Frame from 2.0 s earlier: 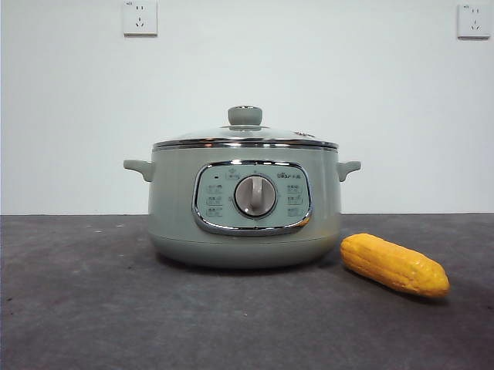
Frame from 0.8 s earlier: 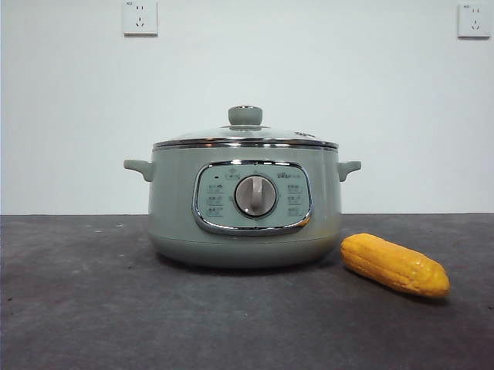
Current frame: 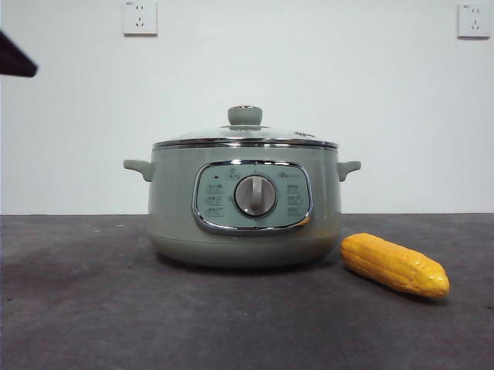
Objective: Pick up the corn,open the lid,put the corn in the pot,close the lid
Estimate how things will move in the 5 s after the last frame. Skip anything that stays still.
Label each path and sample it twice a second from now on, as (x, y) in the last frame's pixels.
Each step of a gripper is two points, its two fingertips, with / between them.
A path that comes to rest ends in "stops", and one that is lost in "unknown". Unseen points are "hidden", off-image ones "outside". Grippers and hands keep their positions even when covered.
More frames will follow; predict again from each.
yellow corn cob: (394, 265) (394, 265) (394, 265) (394, 265) (403, 261) (426, 250) (476, 135) (492, 74) (479, 63) (473, 62) (447, 56)
glass pot lid with knob: (245, 133) (245, 133) (245, 133) (245, 133) (245, 133) (245, 133) (245, 133) (245, 133) (245, 133) (244, 133) (221, 102)
left gripper: (34, 74)/(36, 69) (71, 43)/(73, 37) (76, 65)/(78, 59) (72, 85)/(74, 80) (74, 83)/(78, 78) (92, 63)/(96, 58) (145, 45)/(160, 29) (203, 93)/(244, 76) (225, 128)/(271, 120) (232, 121)/(264, 120) (210, 83)/(243, 81)
right gripper: outside outside (420, 110)/(492, 116) (375, 209)/(453, 214) (379, 263)/(447, 262) (416, 267)/(459, 259) (480, 144)/(487, 139) outside (479, 76)/(492, 74) (471, 74)/(492, 72) (441, 66)/(480, 63)

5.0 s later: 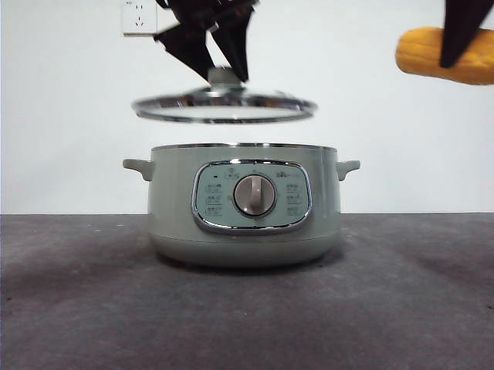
yellow corn cob: (452, 56) (340, 45) (245, 139) hidden hidden hidden hidden hidden hidden hidden hidden
glass pot lid with knob: (224, 103) (145, 89) (60, 76) (53, 76) (61, 73) (100, 68) (177, 72) (220, 109) (242, 130) (245, 133) (245, 133)
left gripper: (213, 83)/(246, 81) (137, 69)/(169, 70) (48, 54)/(82, 56) (41, 53)/(76, 56) (49, 52)/(85, 53) (88, 45)/(124, 45) (164, 48)/(198, 46) (207, 93)/(241, 92) (230, 118)/(264, 117) (232, 123)/(267, 121) (228, 126)/(278, 118)
right gripper: (446, 67)/(485, 63) (326, 53)/(370, 48) (237, 148)/(268, 146) (228, 187)/(263, 186) (225, 175)/(274, 179) (283, 74)/(331, 77) (388, 23)/(437, 15) outside outside outside outside

